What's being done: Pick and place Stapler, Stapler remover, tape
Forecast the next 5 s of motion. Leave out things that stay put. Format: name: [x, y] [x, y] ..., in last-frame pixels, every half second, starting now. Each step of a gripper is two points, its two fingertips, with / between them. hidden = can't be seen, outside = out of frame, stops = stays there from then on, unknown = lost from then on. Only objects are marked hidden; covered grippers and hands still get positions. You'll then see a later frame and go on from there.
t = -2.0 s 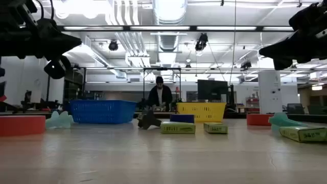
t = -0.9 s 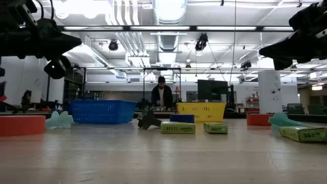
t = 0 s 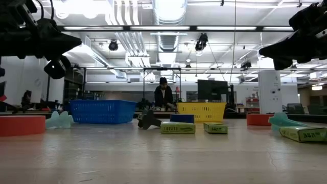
small red tape roll: [260, 120] [260, 120] [260, 120] [260, 120] [260, 120] [260, 120] [260, 120] [260, 120] [260, 118] [251, 105] [229, 57]
robot's right gripper: [260, 53]/[260, 53] [254, 57]/[254, 57] [252, 35]/[252, 35] [253, 32]/[253, 32] [248, 29]/[248, 29] [257, 76]/[259, 80] [254, 100]/[256, 100] [255, 114]/[258, 114] [259, 126]/[260, 125] [250, 113]/[251, 113] [221, 40]/[220, 43]

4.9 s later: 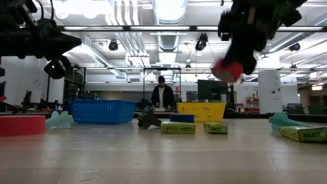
small red tape roll: [227, 71] [237, 1] [224, 3] [213, 45] [208, 77] [206, 93] [204, 105] [201, 117] stops
robot's right gripper: [222, 62]/[221, 65] outside outside [200, 60]/[201, 61] [202, 75]/[203, 75] [199, 101]/[200, 101] [200, 108]/[202, 108] [193, 93]/[200, 95] [189, 57]/[195, 65] [211, 43]/[213, 56] [254, 62]/[254, 73]

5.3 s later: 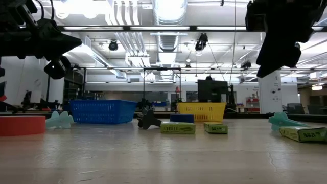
dark blue tape roll: [182, 120] [182, 120] [183, 117] [185, 115] [186, 109] [187, 89] [197, 84] [204, 98] [204, 110] stops
robot's right gripper: [260, 65]/[260, 76] [214, 77]/[215, 82] [183, 103]/[183, 102] [182, 127]/[183, 125] [182, 110]/[182, 110] [182, 88]/[182, 88] [192, 83]/[192, 83] [199, 97]/[201, 97] [198, 97]/[203, 98] [193, 71]/[198, 75] [193, 55]/[197, 62]

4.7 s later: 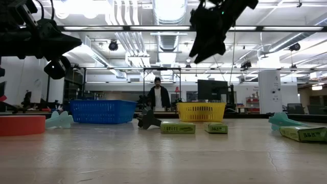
robot's right gripper: [191, 57]/[195, 63] [198, 63]/[202, 70] [193, 59]/[197, 69] [195, 50]/[198, 61] [192, 42]/[195, 54] [174, 56]/[177, 67] [244, 101]/[247, 102] [265, 113]/[268, 111] [282, 106]/[287, 107] [286, 116]/[291, 116] [284, 115]/[286, 116]

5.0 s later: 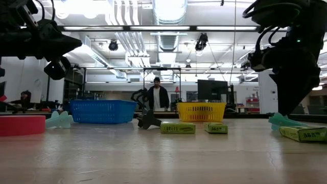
robot's right gripper: [284, 115]/[286, 116] [283, 117]/[283, 117] [276, 108]/[276, 108] [287, 86]/[287, 86] outside outside outside outside outside outside outside/[291, 3]

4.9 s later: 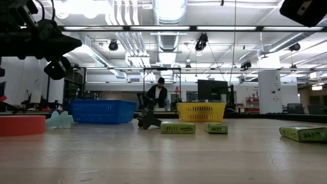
dark gray staple remover: [149, 120] [149, 120] [149, 120] [149, 120] [149, 120] [149, 120] [149, 120] [151, 120] [152, 120] [160, 105] [195, 78]
robot's right gripper: outside [262, 8]/[259, 15] [212, 28]/[212, 34] [176, 63]/[176, 65] [153, 83]/[153, 82] [152, 111]/[152, 109] [151, 112]/[151, 111] [150, 111]/[150, 111] [149, 111]/[149, 111] [154, 94]/[154, 94] [189, 69]/[189, 69]

